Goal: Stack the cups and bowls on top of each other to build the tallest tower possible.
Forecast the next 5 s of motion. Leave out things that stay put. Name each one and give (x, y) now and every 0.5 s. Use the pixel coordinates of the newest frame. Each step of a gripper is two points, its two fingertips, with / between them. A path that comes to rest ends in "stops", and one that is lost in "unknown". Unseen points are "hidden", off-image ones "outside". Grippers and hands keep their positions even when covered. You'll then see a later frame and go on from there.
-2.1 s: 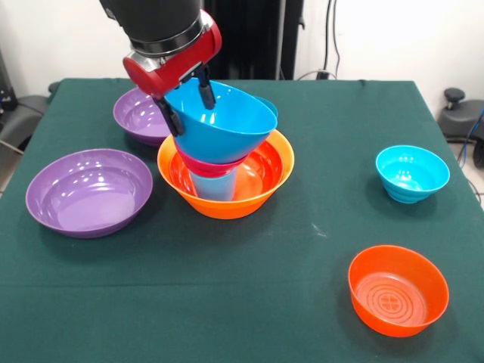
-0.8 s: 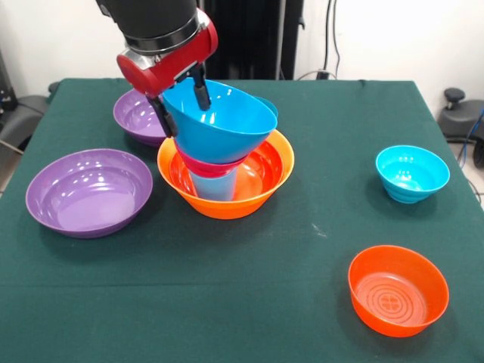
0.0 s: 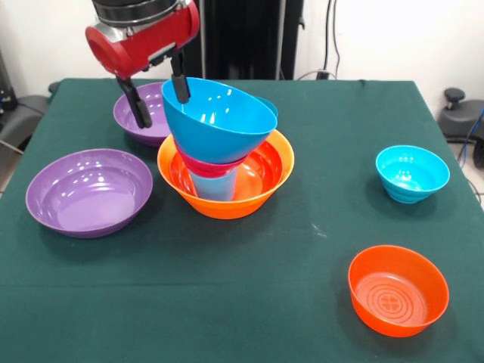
gripper: (185, 104)/(157, 123) (172, 85)/(142, 104) (151, 63)/(118, 82) (76, 77)/(35, 95) (11, 122)/outside (16, 161)/outside (22, 169)/outside (3, 115)/outside (2, 65)/outside (41, 74)/(9, 86) (79, 82)/(51, 95)

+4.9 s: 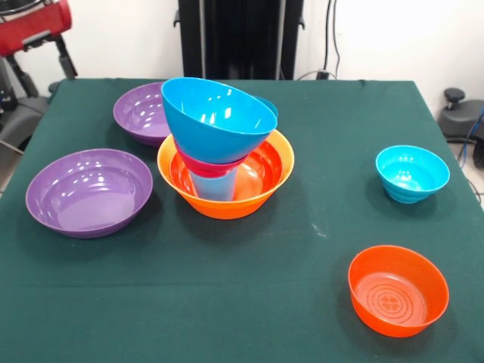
gripper: (75, 82)/(46, 95) (98, 75)/(72, 88) (105, 67)/(81, 81) (94, 84)/(68, 94) (87, 96)/(59, 104) (120, 97)/(94, 106) (141, 102)/(117, 111) (146, 106)/(122, 116) (151, 108)/(127, 118) (152, 110)/(129, 119) (140, 115)/(116, 124)

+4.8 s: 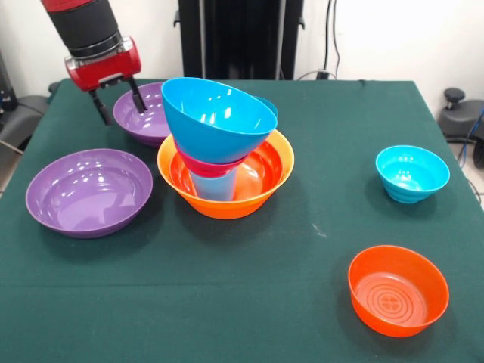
purple shallow bowl: (157, 114) (157, 114) (157, 114) (157, 114) (160, 113) (160, 113) (160, 113) (161, 112) (150, 109) (127, 95) (111, 77)
gripper: (145, 113)/(121, 122) (135, 117)/(112, 125) (136, 119)/(113, 127) (146, 120)/(125, 128) (149, 120)/(129, 129) (148, 119)/(127, 127) (151, 124)/(130, 133) (147, 127)/(133, 132) (131, 121)/(129, 122) (96, 103)/(96, 103) (75, 81)/(75, 81)

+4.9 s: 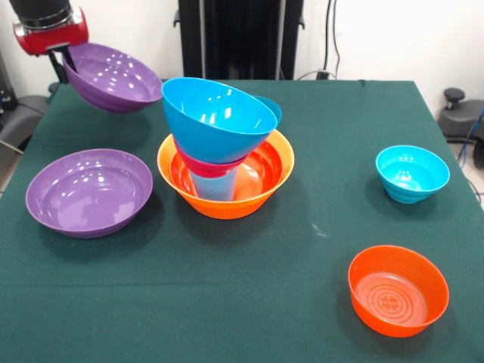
purple shallow bowl: (113, 78) (104, 72) (102, 67) (112, 59) (124, 58) (121, 59) (117, 63) (117, 72) (132, 70) (149, 68) (156, 71)
gripper: (78, 84)/(78, 84) (67, 76)/(67, 76) (65, 71)/(65, 71) (74, 61)/(74, 61) (91, 58)/(91, 58) (88, 55)/(88, 55) (79, 55)/(79, 55) (83, 64)/(83, 64) (99, 61)/(99, 61) (117, 58)/(117, 58) (121, 58)/(121, 58)

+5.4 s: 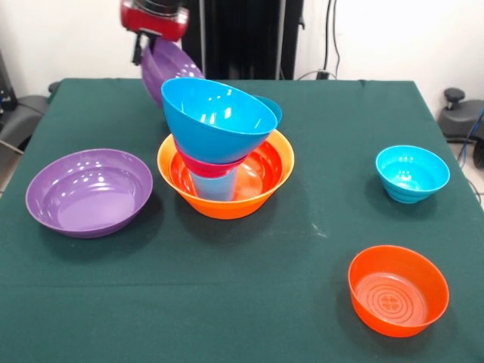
purple shallow bowl: (177, 79) (224, 94) (241, 96) (257, 98) (264, 96) (277, 94) (289, 93) (282, 80) (270, 60) (278, 54) (303, 52)
translucent teal bowl: (250, 120) (296, 122) (310, 123) (322, 123) (330, 124) (342, 124) (355, 125) (360, 126) stops
gripper: (145, 67)/(145, 67) (193, 80)/(193, 80) (221, 86)/(221, 86) (226, 86)/(226, 86) (233, 81)/(233, 81) (250, 80)/(250, 80) (264, 82)/(264, 82) (254, 69)/(254, 69) (235, 43)/(235, 43) (238, 42)/(238, 42) (260, 51)/(260, 51)

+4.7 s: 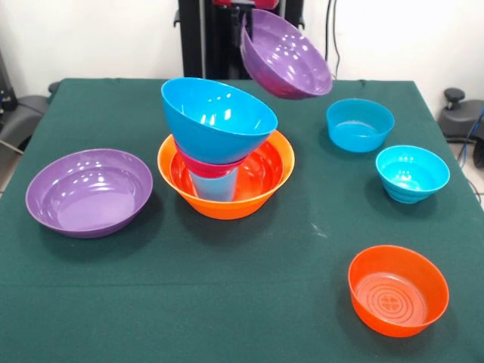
purple shallow bowl: (286, 54) (315, 51) (327, 45) (290, 62) (247, 64) (231, 69) (229, 79) (228, 83) (222, 70) (210, 54) (222, 73)
large blue bowl: (219, 122) (219, 122) (219, 122) (219, 122) (219, 122) (219, 122) (217, 126) (218, 135) (239, 248) (239, 280) (239, 280)
small pink bowl: (212, 150) (212, 150) (212, 150) (212, 150) (212, 150) (212, 150) (212, 153) (213, 159) (235, 163) (277, 138) (276, 145)
light blue cup: (213, 178) (213, 178) (213, 178) (213, 178) (213, 178) (213, 178) (213, 179) (214, 182) (231, 170) (246, 161) (245, 167)
gripper: (243, 45)/(243, 45) (263, 51)/(263, 51) (281, 44)/(281, 44) (248, 61)/(248, 61) (207, 67)/(207, 67) (185, 69)/(185, 69) (183, 81)/(183, 81) (181, 88)/(181, 88) (176, 79)/(176, 79) (161, 59)/(161, 59) (169, 71)/(169, 71)

